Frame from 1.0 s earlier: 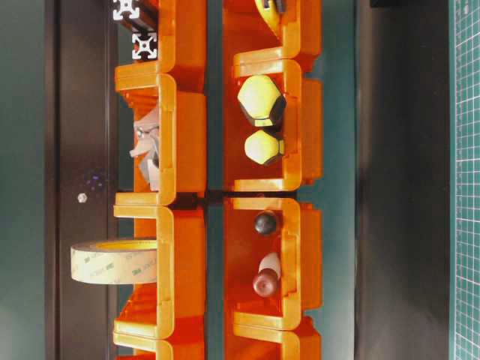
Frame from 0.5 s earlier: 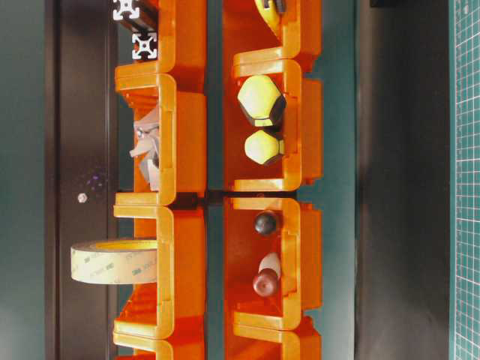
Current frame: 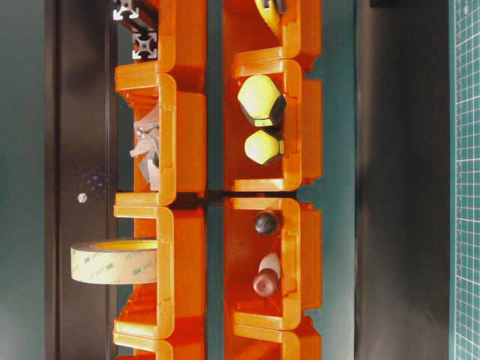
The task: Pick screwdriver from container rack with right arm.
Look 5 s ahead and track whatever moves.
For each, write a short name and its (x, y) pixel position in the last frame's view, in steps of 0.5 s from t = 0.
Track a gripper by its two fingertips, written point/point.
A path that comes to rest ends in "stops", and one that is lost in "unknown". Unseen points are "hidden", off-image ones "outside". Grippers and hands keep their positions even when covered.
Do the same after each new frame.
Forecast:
large yellow and black screwdriver: (262, 101) (262, 101) (262, 101) (262, 101) (262, 101) (262, 101) (231, 87) (200, 74) (182, 57) (185, 34) (197, 26)
black robot gripper: outside (114, 59)/(119, 51) (166, 52)/(174, 44) (185, 58)/(253, 38) (214, 102)/(302, 76) (227, 125)/(307, 107) (205, 104)/(264, 89) (183, 82)/(220, 70) (169, 69)/(193, 58) outside outside

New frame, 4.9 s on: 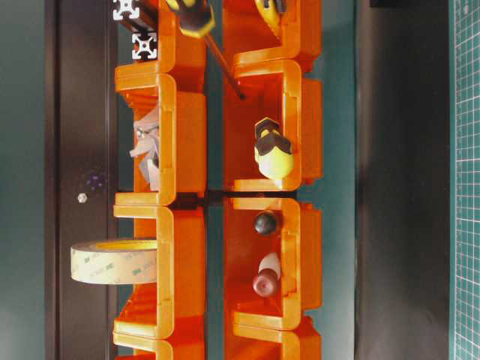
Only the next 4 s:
large yellow and black screwdriver: (198, 21) (194, 44) (253, 53) (358, 81) (407, 96) (441, 106) (474, 116) hidden hidden
black robot gripper: outside outside outside (351, 66)/(401, 36) (374, 83)/(417, 61) (404, 104)/(437, 94) (433, 125)/(456, 126) (333, 133)/(349, 128) (250, 139)/(260, 129)

